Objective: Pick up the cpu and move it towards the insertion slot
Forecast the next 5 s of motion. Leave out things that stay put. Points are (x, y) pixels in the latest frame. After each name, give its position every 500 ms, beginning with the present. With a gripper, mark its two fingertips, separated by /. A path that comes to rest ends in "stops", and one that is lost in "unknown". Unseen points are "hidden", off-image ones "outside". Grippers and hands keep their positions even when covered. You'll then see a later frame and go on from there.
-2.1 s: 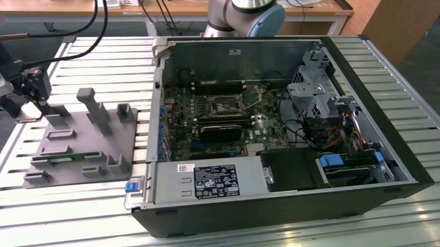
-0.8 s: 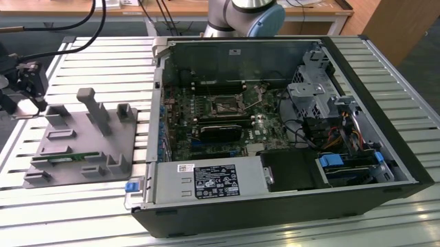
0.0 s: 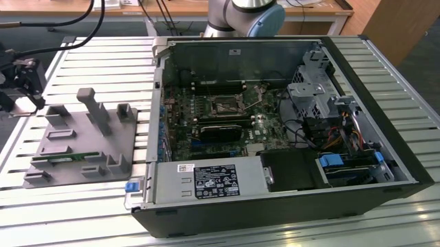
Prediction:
silver square CPU: (23, 106) (22, 105) (20, 103) (18, 101) (16, 99) (14, 97) (13, 95) (10, 93) (7, 89) (3, 85) (1, 81)
gripper: (41, 106)/(15, 108) (40, 104)/(14, 107) (38, 103)/(12, 105) (37, 101)/(10, 104) (35, 99)/(8, 102) (33, 97)/(6, 99) (31, 95)/(4, 97) (29, 92)/(2, 95) (26, 89)/outside (23, 85)/outside (20, 81)/outside

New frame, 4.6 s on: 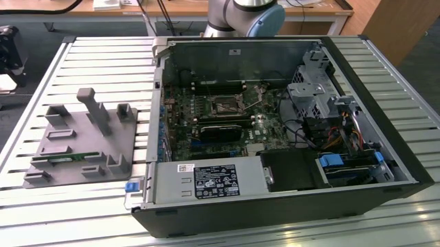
silver square CPU: (3, 84) (1, 80) (0, 75) (0, 70) (0, 69) (0, 68) (0, 67) (0, 65) stops
gripper: (22, 84)/outside (19, 80)/outside (16, 76)/outside (12, 72)/outside (9, 68)/outside (11, 68)/outside (13, 67)/outside (12, 64)/outside (15, 63)/outside (19, 63)/outside (22, 63)/outside

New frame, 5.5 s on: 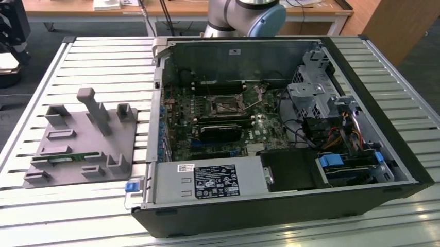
silver square CPU: (5, 63) (8, 63) (11, 63) (14, 63) (17, 63) (20, 62) (23, 62) (25, 62) (27, 62) (30, 62) (32, 62)
gripper: (25, 63)/outside (28, 63)/outside (32, 63)/(1, 65) (35, 63)/(4, 65) (38, 63)/(7, 65) (41, 63)/(10, 65) (44, 63)/(13, 65) (46, 63)/(15, 65) (48, 63)/(17, 65) (50, 63)/(19, 65) (52, 62)/(22, 64)

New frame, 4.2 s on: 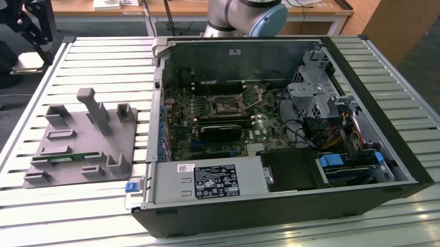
silver square CPU: (28, 62) (30, 62) (33, 62) (35, 62) (37, 62) (39, 62) (42, 62) (43, 62) (46, 62) (48, 62) (51, 62)
gripper: (49, 63)/(18, 65) (51, 63)/(20, 65) (53, 62)/(22, 64) (55, 62)/(24, 64) (57, 62)/(26, 64) (58, 62)/(28, 64) (60, 62)/(30, 64) (62, 62)/(32, 64) (64, 62)/(34, 64) (67, 62)/(37, 64) (70, 62)/(40, 64)

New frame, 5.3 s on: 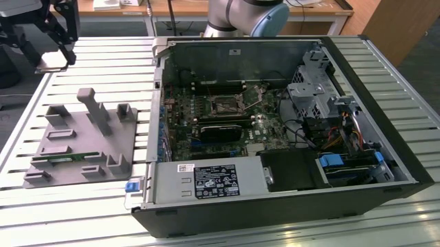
silver square CPU: (52, 62) (55, 62) (58, 62) (61, 62) (64, 62) (67, 62) (70, 62) (72, 62) (75, 62) (78, 62) (80, 62)
gripper: (71, 62)/(41, 64) (73, 62)/(44, 64) (76, 62)/(47, 64) (80, 62)/(50, 64) (83, 62)/(53, 64) (85, 62)/(56, 64) (88, 62)/(59, 64) (90, 62)/(61, 63) (93, 61)/(64, 63) (96, 61)/(67, 63) (98, 61)/(69, 63)

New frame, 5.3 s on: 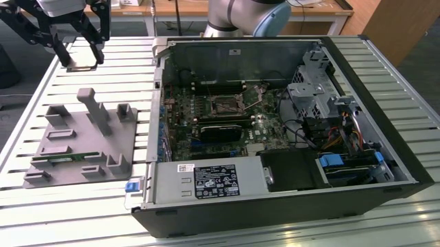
silver square CPU: (82, 62) (84, 62) (87, 61) (90, 61) (92, 61) (95, 61) (98, 61) (101, 61) (104, 61) (107, 60) (110, 60)
gripper: (100, 61)/(71, 63) (102, 61)/(74, 63) (105, 61)/(76, 63) (107, 61)/(79, 63) (110, 61)/(81, 63) (113, 61)/(84, 63) (116, 61)/(87, 63) (119, 61)/(91, 63) (122, 61)/(94, 63) (125, 61)/(96, 63) (127, 61)/(99, 63)

